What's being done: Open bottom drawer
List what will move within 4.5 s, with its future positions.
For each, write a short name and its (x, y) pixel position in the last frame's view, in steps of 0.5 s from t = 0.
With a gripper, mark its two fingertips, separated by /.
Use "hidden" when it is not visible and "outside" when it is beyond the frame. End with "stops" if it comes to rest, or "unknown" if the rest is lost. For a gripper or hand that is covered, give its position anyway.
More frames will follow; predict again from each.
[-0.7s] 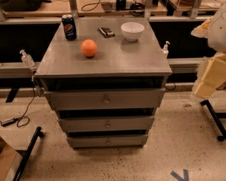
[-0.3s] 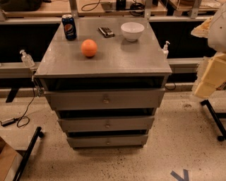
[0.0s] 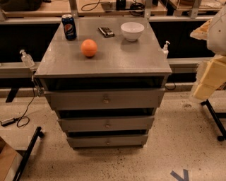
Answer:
robot gripper with yellow padded fingers: (191, 35)/(195, 100) (191, 37)/(193, 101) (188, 38)/(189, 101) (184, 41)/(184, 101) (182, 46)/(181, 98) (181, 47)/(180, 97) (184, 39)/(184, 102) (178, 60)/(178, 85) (176, 62)/(175, 85) (177, 58)/(175, 90)

